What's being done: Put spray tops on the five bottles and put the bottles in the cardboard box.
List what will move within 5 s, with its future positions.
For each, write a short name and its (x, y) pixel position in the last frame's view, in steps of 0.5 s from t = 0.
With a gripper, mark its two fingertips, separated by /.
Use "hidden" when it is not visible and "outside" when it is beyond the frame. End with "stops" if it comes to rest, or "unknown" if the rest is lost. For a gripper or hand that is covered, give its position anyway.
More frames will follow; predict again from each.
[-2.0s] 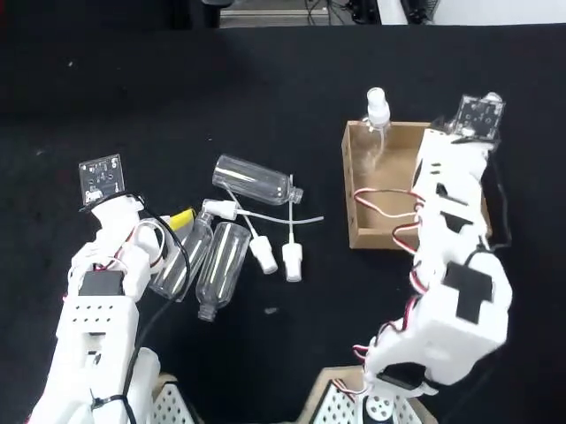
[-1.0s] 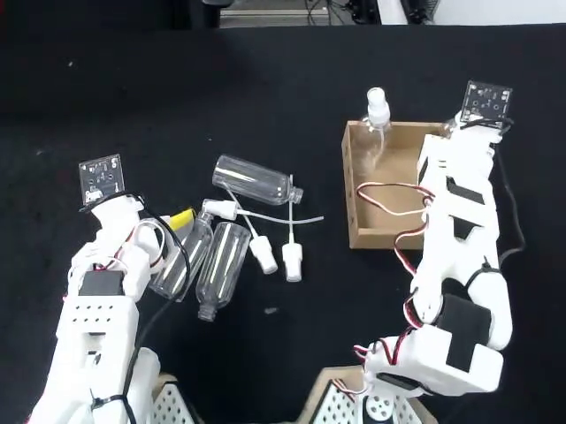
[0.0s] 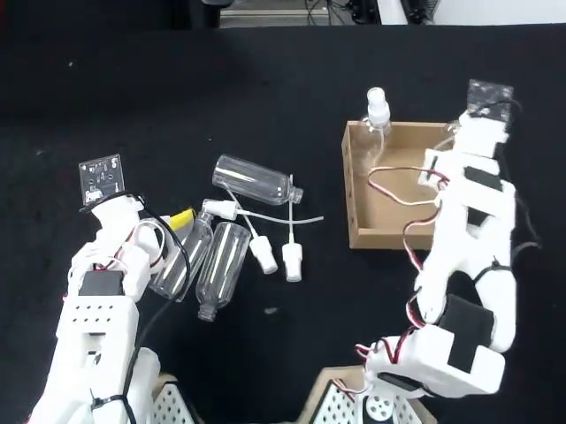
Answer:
left gripper: (193, 211)/(187, 208) (193, 211)/(187, 208) (193, 211)/(187, 208) (193, 211)/(187, 208) (193, 211)/(187, 208) (193, 211)/(187, 208) (193, 211)/(187, 208) (165, 205)/(160, 203) (145, 200)/(140, 199) (143, 199)/(138, 198) (141, 198)/(136, 197)
right gripper: (440, 154)/(478, 161) (444, 160)/(477, 167) (447, 163)/(476, 169) (453, 163)/(481, 169) (460, 163)/(486, 169) (446, 163)/(474, 167) (398, 170)/(426, 170) (307, 194)/(332, 182) (257, 204)/(279, 183) (241, 204)/(261, 174) (232, 204)/(249, 170)

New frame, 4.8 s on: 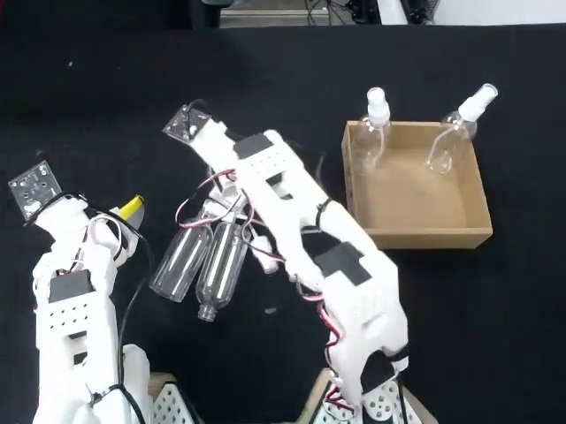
clear plastic bottle: (253, 182) (246, 189) (245, 207) (244, 225) (243, 243) (181, 291) (166, 302) (160, 293) (181, 290) (206, 313) (212, 298)
clear plastic bottle: (184, 257) (181, 261) (181, 262) (181, 262) (180, 262) (183, 259) (190, 249) (197, 233) (200, 208) (195, 215) (195, 215)
clear plastic bottle: (221, 269) (221, 269) (221, 269) (221, 269) (221, 269) (221, 269) (222, 269) (230, 266) (250, 255) (253, 249) (262, 233)
white spray top with tube: (249, 220) (246, 229) (246, 228) (246, 228) (247, 227) (247, 227) (247, 227) (248, 221) (253, 205) (252, 206) (254, 196)
white spray top with tube: (254, 235) (254, 235) (254, 234) (254, 234) (255, 233) (255, 233) (255, 233) (260, 231) (279, 227) (294, 234) (294, 234)
white spray top with tube: (292, 239) (292, 239) (292, 239) (292, 239) (292, 239) (292, 239) (292, 239) (293, 239) (299, 240) (311, 243) (311, 243)
left gripper: (141, 198)/(136, 197) (141, 198)/(136, 197) (124, 197)/(119, 196) (107, 196)/(101, 195) (89, 194)/(84, 193) (25, 243)/(19, 241) (17, 261)/(11, 259) (17, 261)/(11, 259) (17, 261)/(11, 259) (20, 261)/(14, 260) (38, 267)/(33, 264)
right gripper: (232, 203)/(250, 169) (233, 206)/(247, 171) (233, 224)/(246, 189) (232, 242)/(246, 206) (232, 260)/(246, 223) (185, 310)/(195, 275) (171, 321)/(182, 287) (166, 312)/(178, 278) (183, 308)/(196, 275) (208, 330)/(216, 296) (215, 317)/(222, 281)

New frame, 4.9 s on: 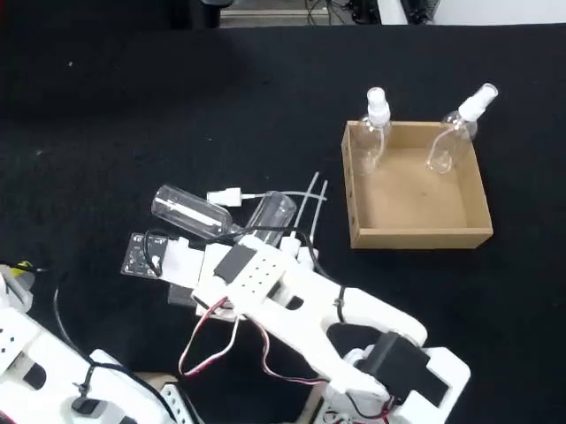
clear plastic bottle: (212, 298) hidden hidden (224, 303) (224, 303) (230, 299) (236, 291) (239, 282) (239, 279) (242, 284) (259, 296)
clear plastic bottle: (262, 233) (262, 233) (262, 233) (262, 233) (262, 233) (262, 231) (263, 227) (263, 223) stops
white spray top with tube: (294, 234) (294, 234) (294, 234) (294, 234) (294, 234) (294, 234) (298, 231) (305, 226) stops
left gripper: (31, 265)/(26, 262) (67, 276)/(63, 273) (100, 281)/(95, 278) (103, 281)/(99, 277) (127, 289)/(123, 284) (171, 300)/(166, 295) (188, 305)/(184, 300) (194, 305)/(190, 300) (191, 280)/(186, 276) (199, 281)/(195, 278) (216, 305)/(212, 301)
right gripper: (214, 316)/(221, 280) (218, 320)/(224, 283) (235, 319)/(240, 285) (250, 320)/(257, 287) (251, 324)/(257, 289) (260, 313)/(266, 277) (264, 300)/(277, 266) (264, 290)/(289, 262) (263, 284)/(293, 260) stops

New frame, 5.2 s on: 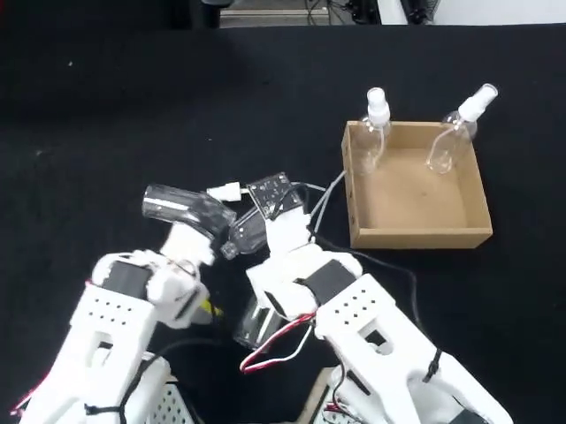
clear plastic bottle: (269, 302) (275, 311) (277, 324) (278, 322) hidden hidden hidden hidden (288, 325) stops
left gripper: (221, 314)/(218, 309) (160, 258)/(156, 254) (154, 257)/(149, 254) (154, 257)/(149, 253) (154, 256)/(149, 252) (154, 255)/(149, 252) (154, 254)/(149, 251) (154, 254)/(149, 251) (149, 254)/(145, 251) (131, 255)/(126, 251) (126, 256)/(122, 252)
right gripper: (260, 279)/(296, 265) (260, 290)/(298, 276) (257, 311)/(295, 296) (258, 310)/(296, 295) (263, 316)/(298, 297) (268, 321)/(300, 298) (274, 326)/(302, 300) (278, 333)/(301, 302) (272, 338)/(293, 306) (268, 338)/(287, 306) (268, 338)/(287, 306)

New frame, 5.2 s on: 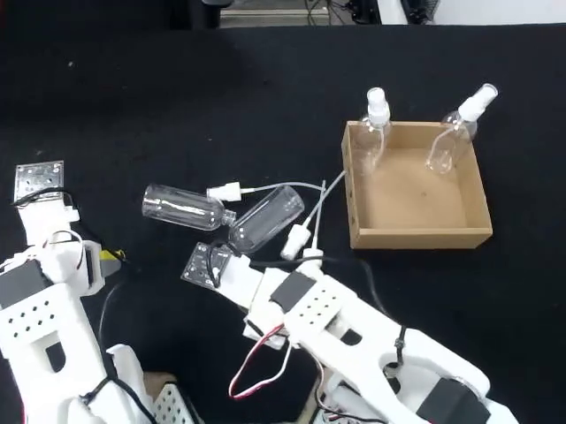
clear plastic bottle: (285, 323) (264, 324) (268, 306) hidden hidden hidden hidden hidden hidden hidden hidden
white spray top with tube: (254, 190) (254, 190) (254, 190) (254, 190) (254, 190) (254, 190) (254, 190) (247, 189) (231, 185) (215, 182) (209, 180)
left gripper: (125, 256)/(120, 253) (126, 261)/(121, 258) (146, 253)/(142, 250) (203, 228)/(198, 224) (241, 206)/(235, 200) (243, 198)/(234, 193) (245, 191)/(234, 186) (238, 182)/(224, 179) (217, 172)/(201, 173) (197, 161)/(177, 167) (193, 157)/(167, 181)
right gripper: (268, 338)/(287, 306) (256, 340)/(272, 307) (287, 307)/(313, 279) (337, 285)/(366, 260) (337, 278)/(367, 255) stops

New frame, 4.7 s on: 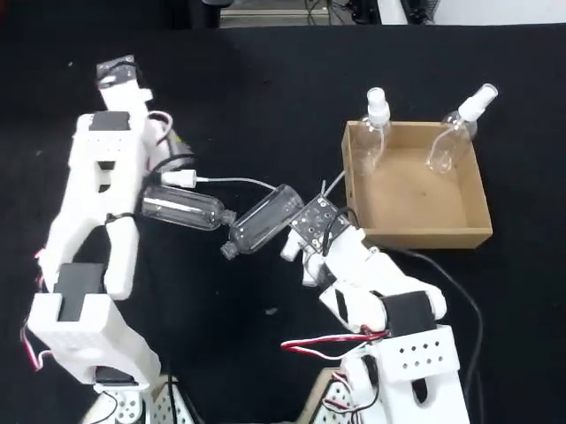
clear plastic bottle: hidden hidden hidden hidden hidden (288, 236) (283, 215) (279, 210) (284, 211) stops
clear plastic bottle: (187, 208) (187, 218) (186, 222) (186, 221) (186, 219) (186, 219) (186, 219) (186, 219) (186, 219) hidden hidden
white spray top with tube: (209, 180) (209, 180) (198, 171) (180, 157) (163, 142) (129, 135) (116, 124) (150, 87) (205, 75) (235, 91) (248, 120)
left gripper: (188, 157)/(168, 164) (197, 157)/(165, 191) (188, 145)/(158, 184) (169, 127)/(148, 153) (150, 108)/(137, 123) (125, 86)/(111, 100) (115, 71)/(98, 83) (166, 61)/(140, 69) (225, 57)/(193, 62) (254, 76)/(222, 77) (266, 108)/(235, 106)
right gripper: (334, 279)/(364, 255) (334, 279)/(364, 255) (334, 279)/(364, 255) (334, 279)/(364, 255) (334, 279)/(364, 255) (288, 256)/(322, 232) (266, 230)/(304, 210) (260, 224)/(301, 205) (262, 219)/(306, 203) stops

